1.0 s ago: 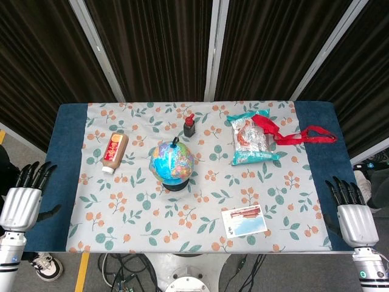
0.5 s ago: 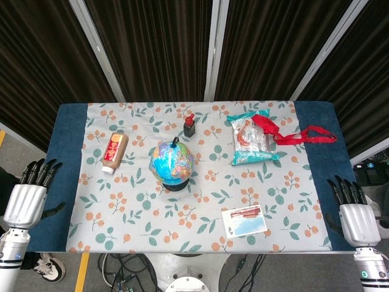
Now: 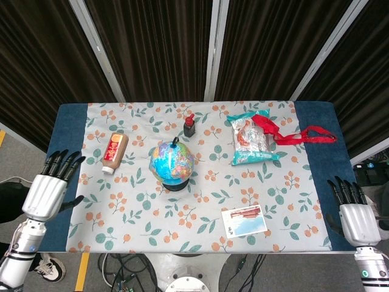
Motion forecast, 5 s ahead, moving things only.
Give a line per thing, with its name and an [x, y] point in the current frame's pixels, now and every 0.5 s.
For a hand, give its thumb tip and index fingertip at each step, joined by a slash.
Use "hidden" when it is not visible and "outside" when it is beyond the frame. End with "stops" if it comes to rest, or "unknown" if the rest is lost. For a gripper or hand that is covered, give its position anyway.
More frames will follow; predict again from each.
left robot hand: [83, 196]/[85, 157] [130, 195]/[145, 161] [150, 199]/[170, 167] [153, 200]/[172, 168] [135, 196]/[148, 161] [140, 195]/[155, 161] [160, 198]/[180, 167] [153, 196]/[170, 165] [122, 191]/[132, 154] [145, 195]/[159, 161] [153, 194]/[170, 161]

